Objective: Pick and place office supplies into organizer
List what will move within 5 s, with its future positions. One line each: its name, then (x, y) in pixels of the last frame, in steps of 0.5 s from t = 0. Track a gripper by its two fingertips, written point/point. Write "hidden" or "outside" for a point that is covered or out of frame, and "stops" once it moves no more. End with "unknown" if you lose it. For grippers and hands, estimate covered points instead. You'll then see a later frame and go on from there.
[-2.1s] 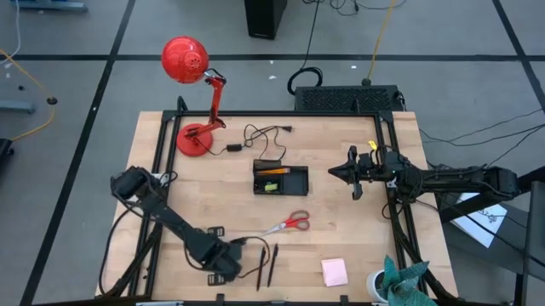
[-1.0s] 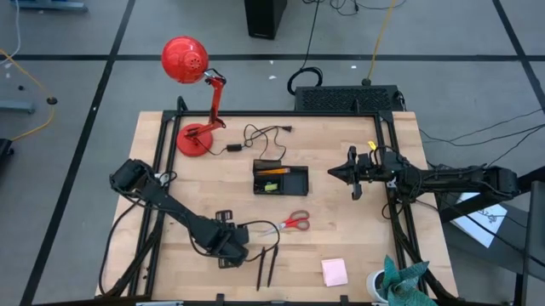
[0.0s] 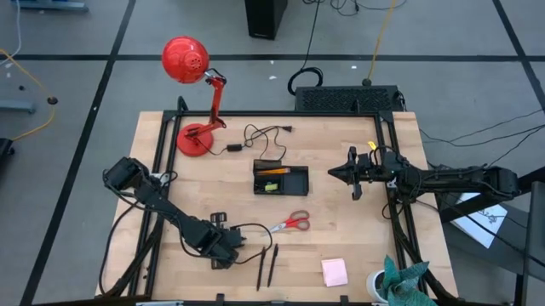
black pen: hidden (252, 225) (259, 205) (266, 183) (272, 164) (272, 164) (272, 163) hidden hidden hidden hidden
robot's left gripper: (228, 241)/(228, 241) (251, 225)/(251, 226) (268, 190)/(268, 191) (274, 170)/(274, 171) (279, 166)/(279, 167) (277, 165)/(277, 166) (276, 164)/(276, 167) (276, 164)/(276, 167) (276, 164)/(276, 169) (246, 176)/(246, 181) (234, 224)/(234, 230)

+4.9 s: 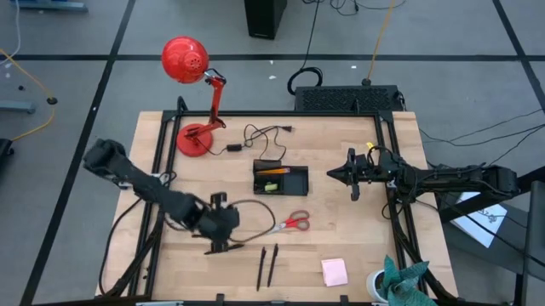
black pen: (224, 249) hidden hidden hidden hidden (258, 201) (264, 183) (269, 165) stops
robot's left gripper: (235, 221)/(235, 226) (236, 243)/(236, 255) (236, 239)/(236, 252) (236, 245)/(236, 246) (253, 222)/(253, 223) (270, 196)/(270, 197) (274, 170)/(274, 171) (280, 164)/(280, 165) (281, 165)/(281, 167) (281, 165)/(281, 167) (278, 158)/(278, 168)

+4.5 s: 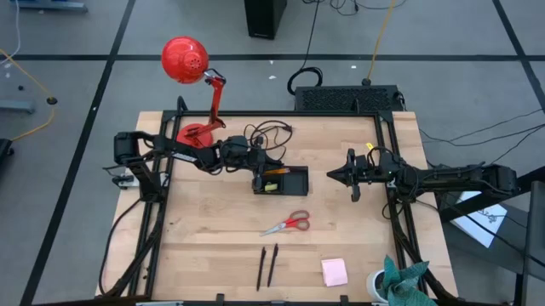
robot's left gripper: (281, 165)/(281, 167) (278, 158)/(278, 168) (257, 196)/(257, 205) (258, 238)/(258, 245) (261, 230)/(261, 236) (263, 223)/(263, 229) stops
robot's right gripper: (327, 174)/(327, 174) (327, 174)/(327, 174) (327, 175)/(327, 175) (327, 178)/(327, 178) (327, 194)/(327, 193) (316, 216)/(315, 208) (302, 227)/(300, 217) (304, 226)/(303, 218) (305, 221)/(305, 220) (302, 222)/(302, 222) (303, 225)/(302, 225)

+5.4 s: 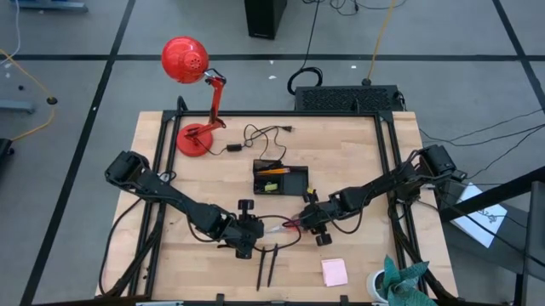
red-handled scissors: (289, 224) (278, 224) (285, 222) (287, 223) (288, 225) (289, 226) (289, 226) (290, 219) (292, 204) (294, 189) (287, 162)
robot's left gripper: (262, 225)/(261, 231) (262, 225)/(261, 231) (258, 225)/(257, 231) (259, 226)/(259, 231) (260, 226)/(260, 232) (260, 226)/(260, 232) (260, 226)/(260, 232) (261, 226)/(261, 232) (259, 231)/(258, 236) (245, 244)/(243, 250) (240, 249)/(240, 255)
robot's right gripper: (304, 230)/(302, 223) (305, 229)/(303, 221) (303, 227)/(301, 218) (303, 228)/(300, 218) (306, 230)/(303, 220) (311, 228)/(310, 223) (310, 223)/(309, 220) (304, 222)/(304, 220) (309, 214)/(308, 213) (306, 186)/(306, 185) (299, 157)/(299, 156)

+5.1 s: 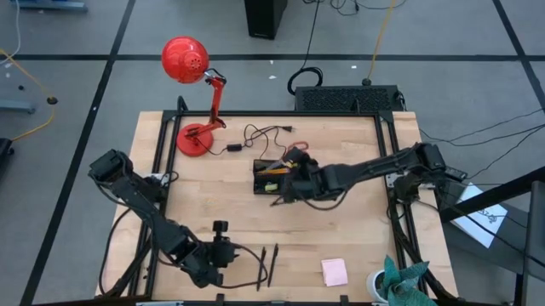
red-handled scissors: (286, 156) (282, 150) (281, 155) (275, 158) stops
robot's left gripper: (240, 249)/(239, 255) (237, 252)/(237, 258) (236, 250)/(236, 257) (234, 247)/(234, 254) (233, 245)/(233, 251) (234, 245)/(233, 252) (234, 245)/(234, 251) (234, 245)/(234, 251) (234, 245)/(234, 251) (234, 245)/(234, 251) (244, 237)/(243, 243)
robot's right gripper: (299, 151)/(298, 151) (289, 145)/(288, 145) (287, 150)/(286, 150) (280, 155)/(279, 155) (279, 156)/(273, 156) (275, 162)/(269, 162) (274, 162)/(267, 162) (275, 162)/(270, 161) (276, 164)/(271, 163) (278, 188)/(273, 188) (291, 199)/(291, 192)

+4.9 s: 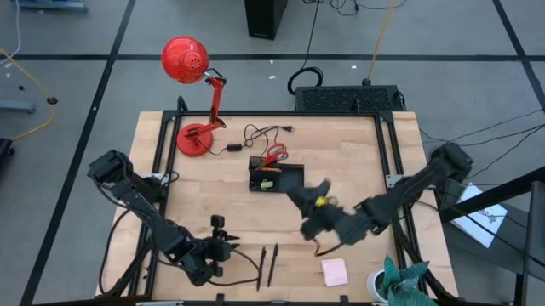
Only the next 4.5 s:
robot's left gripper: (240, 238)/(240, 244) (258, 225)/(258, 231) (274, 220)/(273, 225) (281, 179)/(280, 185) (279, 164)/(279, 170) (277, 157)/(278, 162) (264, 180)/(263, 186) (247, 213)/(245, 220) (251, 244)/(250, 250) (259, 261)/(258, 267)
robot's right gripper: (289, 192)/(290, 187) (286, 197)/(286, 197) (303, 178)/(303, 178) (317, 175)/(317, 175) (317, 175)/(317, 175) (317, 175)/(317, 175) (317, 176)/(317, 176) (318, 181)/(318, 181) (317, 184)/(317, 184) (320, 192)/(320, 192)

